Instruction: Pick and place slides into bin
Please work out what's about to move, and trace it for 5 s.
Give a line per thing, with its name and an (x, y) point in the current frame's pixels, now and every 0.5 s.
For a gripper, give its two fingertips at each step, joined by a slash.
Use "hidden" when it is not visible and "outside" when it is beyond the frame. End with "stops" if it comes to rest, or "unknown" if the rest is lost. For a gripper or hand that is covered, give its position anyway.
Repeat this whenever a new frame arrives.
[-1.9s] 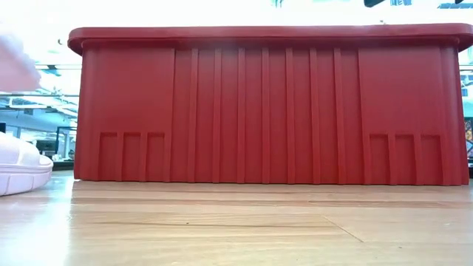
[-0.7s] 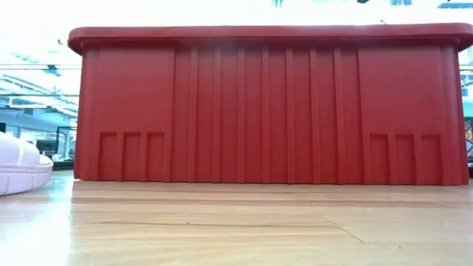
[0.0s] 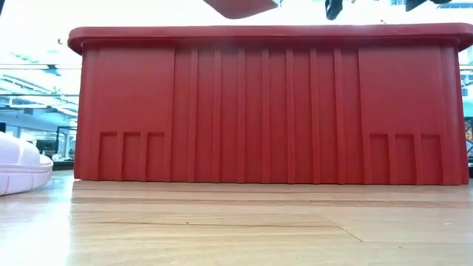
right gripper: outside outside outside (291, 24)/(285, 3) (290, 25)/(282, 4) (284, 27)/(277, 6) (274, 28)/(271, 9) (272, 24)/(271, 14) (273, 22)/(272, 16) (293, 45)/(292, 39) (309, 68)/(307, 62)

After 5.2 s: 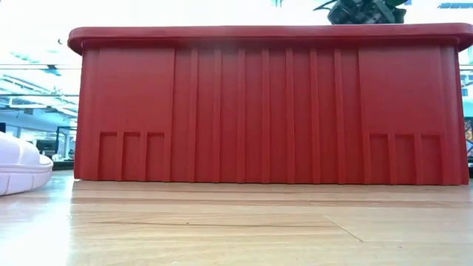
right gripper: (314, 78)/(311, 72) (304, 97)/(301, 92) (290, 115)/(286, 110) (282, 125)/(277, 120) (280, 126)/(275, 121) (280, 128)/(271, 120) (281, 130)/(267, 117) (281, 129)/(265, 114) (289, 114)/(273, 100) (310, 78)/(293, 66) outside

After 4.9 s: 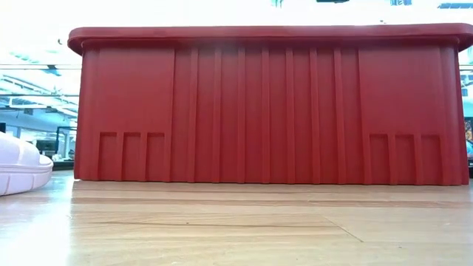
pink slide sandal: (10, 166) (10, 166) (10, 166) (9, 167) (8, 167) (11, 163) (14, 161) (14, 159) (12, 130) (61, 39) hidden

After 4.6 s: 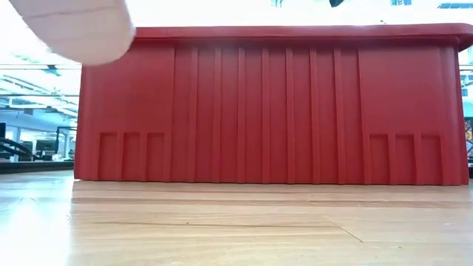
pink slide sandal: (74, 18) hidden hidden hidden hidden hidden hidden hidden hidden (266, 0) (319, 35)

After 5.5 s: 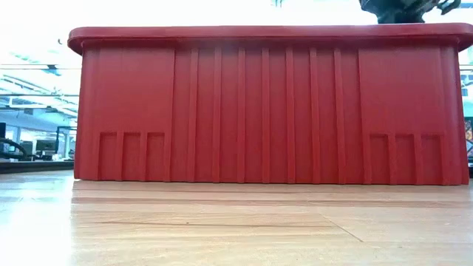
right gripper: (370, 65)/(364, 61) (347, 95)/(341, 92) (340, 116)/(334, 113) (337, 118)/(331, 115) (333, 118)/(325, 115) (336, 118)/(319, 112) (340, 108)/(321, 100) outside outside outside outside

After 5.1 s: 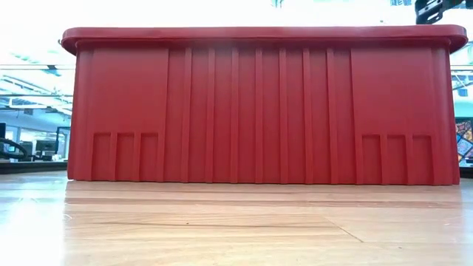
right gripper: outside outside outside (424, 24)/(418, 21) (442, 7)/(434, 5) (445, 7)/(438, 5) (458, 9)/(451, 8) (468, 10)/(462, 10) outside outside outside

